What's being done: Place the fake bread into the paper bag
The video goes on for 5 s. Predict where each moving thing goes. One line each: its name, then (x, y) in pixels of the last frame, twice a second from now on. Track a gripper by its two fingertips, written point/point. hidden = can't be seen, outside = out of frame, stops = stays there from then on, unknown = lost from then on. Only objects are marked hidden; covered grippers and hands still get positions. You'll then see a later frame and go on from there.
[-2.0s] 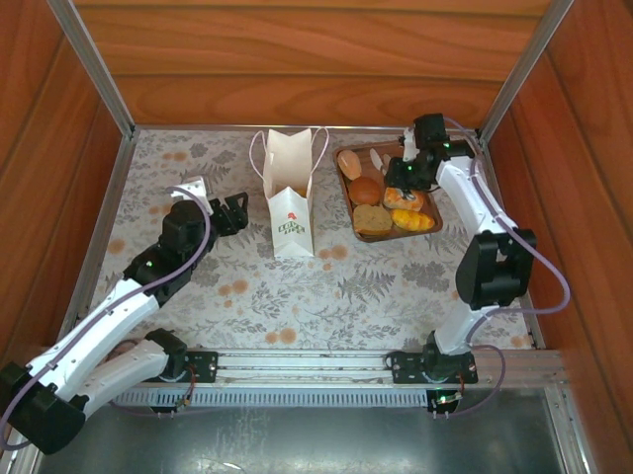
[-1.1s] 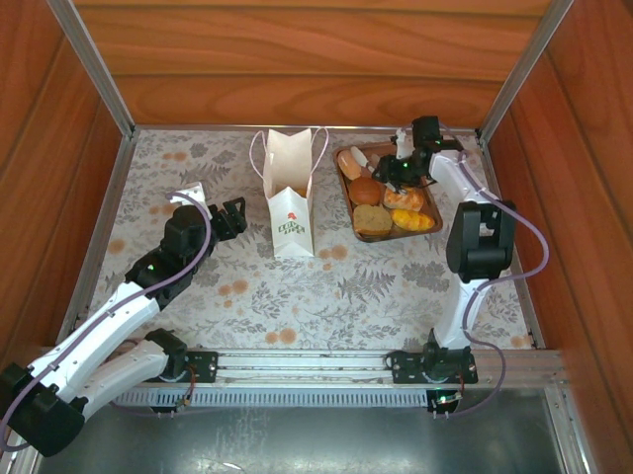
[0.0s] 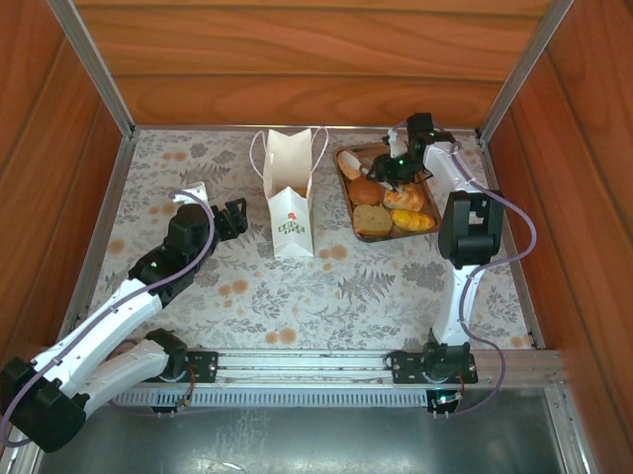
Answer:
oval sugared bun: (349, 164) (349, 164) (349, 164) (356, 151) (371, 133) (381, 120) (348, 115) (305, 116) (285, 133) (284, 152) (288, 161)
white-tipped tongs: (371, 172) (369, 176) (370, 175) (378, 164) (392, 153) (405, 154) (381, 154) (343, 153) (318, 162) (315, 175) (315, 182)
robot's left gripper: (218, 206)/(244, 200) (218, 206)/(244, 200) (217, 207)/(244, 201) (213, 203)/(239, 197) (227, 182)/(253, 177) (249, 178)/(273, 171) (256, 178)/(271, 172) (259, 175)/(265, 172) (257, 173)/(262, 171) stops
robot's right gripper: (368, 178)/(382, 180) (365, 183)/(378, 184) (367, 182)/(377, 183) (374, 169)/(384, 170) (386, 159)/(397, 161) (397, 163)/(408, 165) (384, 165)/(393, 166) (333, 167)/(343, 165) (315, 174)/(327, 172) (313, 185)/(325, 183) (312, 193)/(327, 189)

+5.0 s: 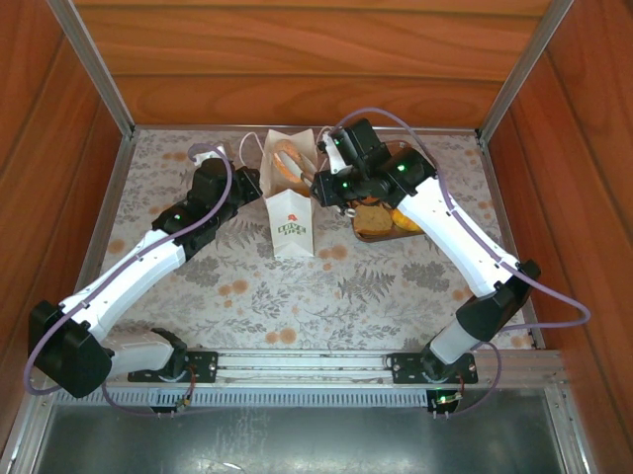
oval sugared bun: (288, 161) (287, 169) (287, 185) stops
white-tipped tongs: (315, 182) (315, 180) (315, 178) (315, 160) (367, 138) (417, 172) (420, 182) (415, 178) (409, 179) stops
robot's left gripper: (254, 173)/(258, 171) (254, 175)/(257, 173) (253, 175)/(257, 173) (245, 177)/(260, 170) (223, 196)/(248, 189) (211, 209)/(243, 201) (208, 210)/(242, 203) (207, 210)/(241, 202) (208, 210)/(242, 202) (208, 211)/(242, 203) (210, 206)/(244, 198)
robot's right gripper: (312, 193)/(327, 189) (311, 190)/(328, 186) (310, 188)/(328, 184) (306, 172)/(324, 167) (359, 149)/(378, 146) (408, 180)/(428, 183) (413, 190)/(431, 192) (409, 185)/(429, 187) (404, 186)/(424, 188) (401, 188)/(420, 190) (403, 189)/(417, 190)

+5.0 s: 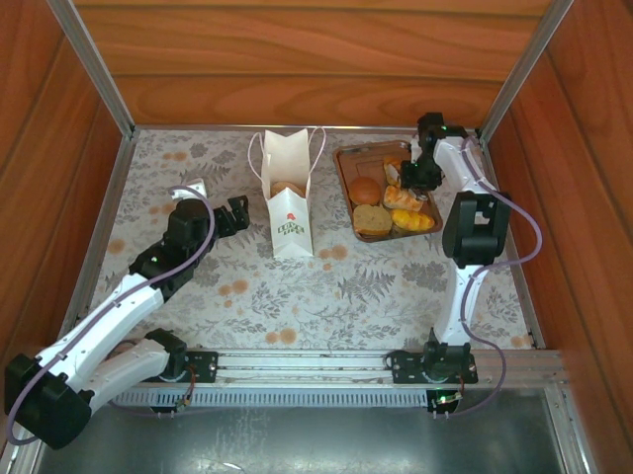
small baguette: (398, 175) (402, 155) (401, 140) (387, 136) (364, 124) (318, 117) (289, 130) (288, 149) (297, 161) (293, 173) (282, 188)
white-tipped tongs: (407, 181) (415, 166) (417, 162) (408, 166) (394, 160) (351, 151) (320, 157) (317, 171) (322, 179) stops
robot's left gripper: (210, 206)/(244, 198) (224, 193)/(252, 184) (249, 182)/(274, 171) (262, 174)/(273, 168) (265, 172)/(269, 169) (265, 170)/(265, 170) stops
robot's right gripper: (403, 189)/(418, 190) (412, 166)/(426, 168) (410, 167)/(423, 171) (405, 178)/(416, 183) (390, 174)/(400, 177) (340, 163)/(351, 163) (314, 168)/(327, 167) (312, 183)/(326, 180) (323, 188)/(339, 183) (322, 194)/(340, 188) (317, 187)/(338, 180)

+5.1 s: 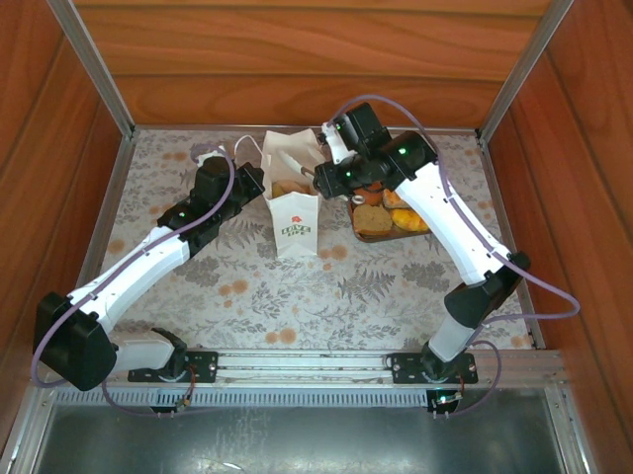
round brown bun: (364, 192) (364, 192) (364, 192) (364, 192) (364, 192) (364, 192) (364, 192) (364, 192) (364, 192) (364, 192) (369, 176)
white-tipped tongs: (319, 175) (351, 169) (397, 166) (403, 185) (387, 190) (378, 190) (376, 191) (374, 191) (373, 191) (372, 191) (381, 182)
robot's left gripper: (261, 171)/(261, 170) (254, 173)/(266, 165) (234, 187)/(258, 175) (219, 208)/(249, 200) (201, 206)/(234, 201) (195, 207)/(231, 202) (193, 207)/(229, 202) (193, 207)/(229, 202) (192, 207)/(229, 201) (191, 207)/(228, 201) (203, 199)/(238, 194)
robot's right gripper: (317, 185)/(337, 178) (331, 161)/(352, 156) (389, 164)/(410, 164) (394, 195)/(414, 197) (379, 200)/(399, 199) (373, 199)/(393, 197) (372, 198)/(393, 196) (370, 201)/(391, 199) (367, 198)/(388, 196) (368, 201)/(385, 199) (376, 193)/(393, 192)

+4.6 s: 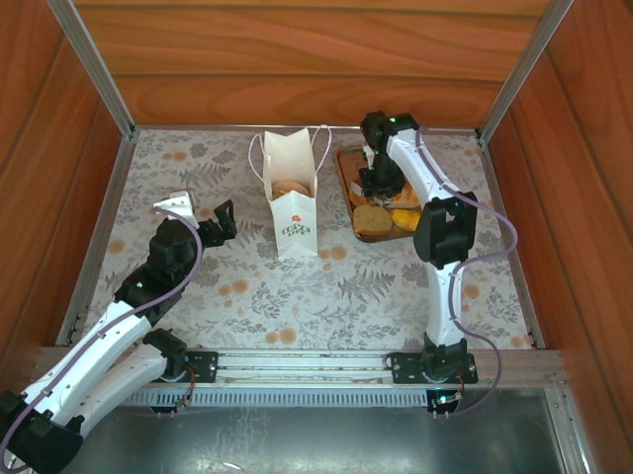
round brown bun: (364, 192) (370, 171) (369, 145) (345, 121) (306, 124) (285, 149) (285, 164) (286, 178) (288, 188) stops
white-tipped tongs: (372, 191) (385, 178) (391, 162) (377, 148) (346, 150) (321, 167) (319, 177) (317, 185) (320, 186) (321, 186) (324, 168)
robot's left gripper: (193, 207)/(230, 202) (211, 192)/(244, 188) (241, 176)/(269, 167) (248, 174)/(265, 163) (252, 173)/(261, 167) (252, 172)/(257, 168) (251, 171)/(256, 168) (251, 172)/(256, 169) (251, 172)/(256, 169) (251, 172)/(256, 169) (251, 175)/(261, 168)
robot's right gripper: (369, 201)/(385, 199) (380, 189)/(397, 188) (390, 167)/(409, 167) (372, 156)/(390, 154) (341, 164)/(356, 161) (318, 178)/(333, 175) (310, 193)/(326, 189) (315, 198)/(332, 193) (316, 200)/(337, 194) (318, 199)/(339, 192) (319, 183)/(340, 176)

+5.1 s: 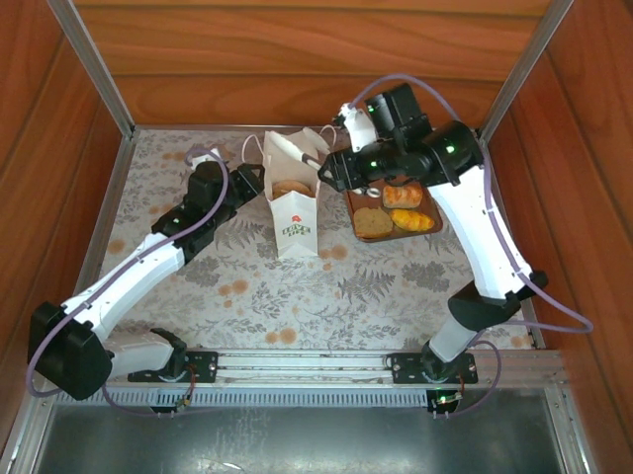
white-tipped tongs: (324, 163) (373, 160) (420, 184) (431, 194) (425, 198) (423, 201) (431, 204) (429, 205) (422, 202) (424, 202) (429, 204)
robot's left gripper: (250, 175)/(262, 167) (231, 175)/(253, 163) (211, 199)/(237, 186) (206, 207)/(232, 194) stops
robot's right gripper: (321, 176)/(342, 169) (364, 167)/(389, 160) (412, 194)/(438, 194) (420, 203)/(442, 210) (420, 201)/(438, 211) (411, 207)/(426, 217) (423, 209)/(437, 218) (425, 212)/(438, 219) (414, 207)/(428, 216) (419, 205)/(434, 214) (425, 210)/(439, 217)

